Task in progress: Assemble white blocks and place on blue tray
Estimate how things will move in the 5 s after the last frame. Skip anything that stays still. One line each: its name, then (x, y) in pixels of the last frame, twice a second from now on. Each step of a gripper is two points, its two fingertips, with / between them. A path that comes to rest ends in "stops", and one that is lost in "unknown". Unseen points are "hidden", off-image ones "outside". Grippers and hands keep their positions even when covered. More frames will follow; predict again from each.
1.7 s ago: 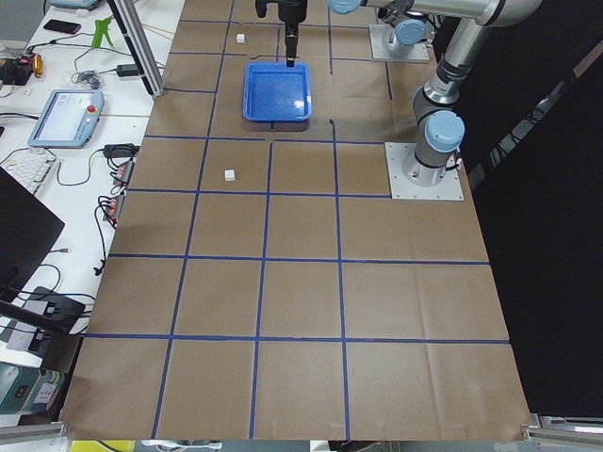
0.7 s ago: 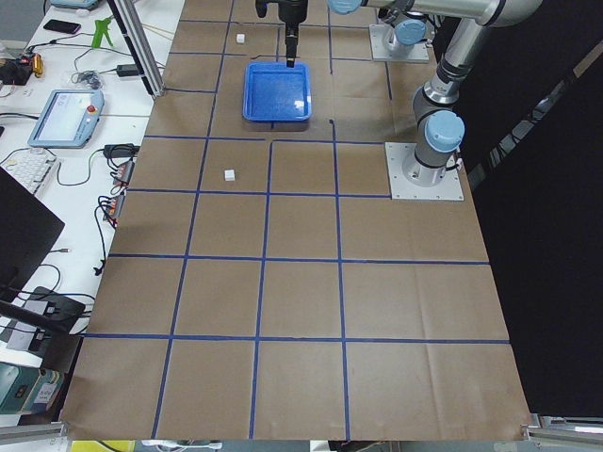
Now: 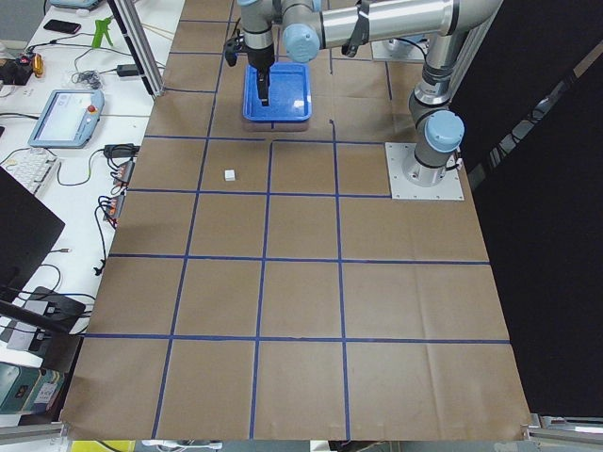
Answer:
white block: (230, 175) (230, 175) (230, 175) (230, 175) (230, 175) (234, 168) (249, 142) (263, 116) (272, 102) (279, 98) (285, 94)
robot's left gripper: (267, 104)/(268, 85) (242, 147)/(242, 128) (233, 165)/(233, 146) (232, 180)/(231, 161) (231, 179)/(231, 169) (230, 168)/(232, 161) (252, 134)/(258, 129) (267, 105)/(275, 102) (277, 96)/(286, 96) (283, 94)/(291, 94) (283, 96)/(291, 95)
robot's right gripper: outside outside outside outside (251, 4)/(231, 4) (253, 25)/(234, 24) (256, 34)/(238, 34) (255, 37)/(236, 36) (253, 40)/(239, 39) (249, 40)/(241, 40) (245, 30)/(237, 29)

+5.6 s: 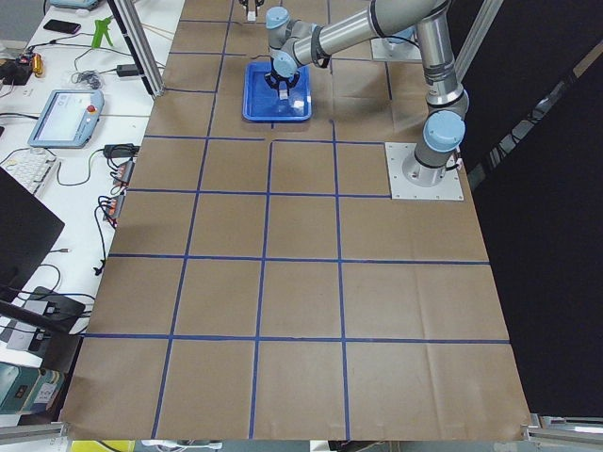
white block: (252, 16) hidden hidden hidden hidden hidden (283, 84) (284, 87) (284, 91) stops
robot's left gripper: (281, 96)/(289, 95) (281, 97)/(290, 97) (273, 88)/(291, 88) (272, 76)/(292, 73) (275, 65)/(297, 59) (274, 62)/(290, 52) (277, 63)/(282, 47) (278, 60)/(282, 42) stops
robot's right gripper: (258, 19)/(251, 18) (279, 19)/(271, 19) (284, 23)/(276, 23) (284, 27)/(276, 27) (285, 50)/(277, 49) (286, 74)/(278, 73) (289, 87)/(281, 86) (289, 91)/(281, 90) stops

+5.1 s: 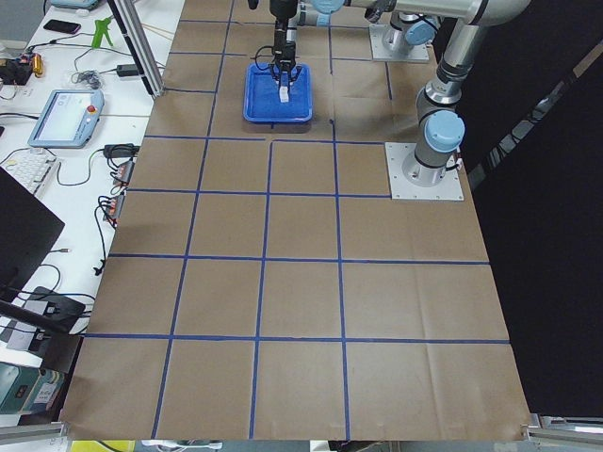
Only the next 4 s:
robot's right gripper: (290, 92)/(282, 92) (290, 93)/(282, 92) (291, 94)/(283, 93) (292, 94)/(282, 93) (293, 94)/(280, 93) (293, 85)/(273, 82) (293, 62)/(276, 55) (292, 23)/(284, 15) outside

